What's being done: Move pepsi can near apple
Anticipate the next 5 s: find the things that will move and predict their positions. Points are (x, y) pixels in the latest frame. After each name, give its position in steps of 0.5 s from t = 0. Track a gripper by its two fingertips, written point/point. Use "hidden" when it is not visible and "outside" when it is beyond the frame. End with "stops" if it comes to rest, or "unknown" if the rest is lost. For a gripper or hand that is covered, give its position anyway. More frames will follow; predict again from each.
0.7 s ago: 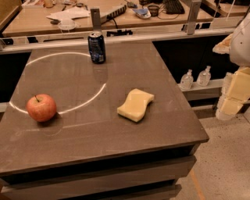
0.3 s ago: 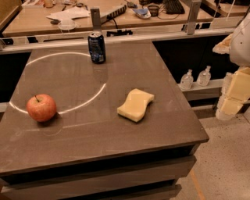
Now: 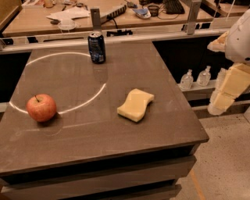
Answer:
blue pepsi can: (97, 48) (97, 48) (97, 48) (97, 48) (97, 48) (97, 48) (97, 48) (97, 48) (97, 48) (97, 47) (100, 43)
robot gripper: (213, 111)/(209, 47) (186, 95)/(189, 40) (169, 86)/(176, 35) (158, 81)/(168, 34) (147, 77)/(166, 38) (137, 70)/(160, 40) (123, 63)/(144, 34) (108, 59)/(128, 31) (97, 56)/(113, 33) (93, 53)/(102, 38) (96, 48)/(102, 36)

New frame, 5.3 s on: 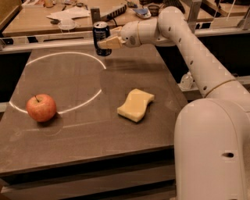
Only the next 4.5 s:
blue pepsi can: (102, 39) (101, 40) (98, 38) (90, 42) (76, 63) (70, 80) (69, 87) (71, 88) stops
robot gripper: (99, 45)/(104, 32) (98, 46)/(103, 34) (95, 44)/(100, 31) (87, 49)/(93, 36) (72, 70)/(79, 56) (65, 86)/(73, 72) (65, 93)/(72, 78) (68, 96)/(75, 79) (71, 105)/(79, 77) (84, 105)/(107, 60)

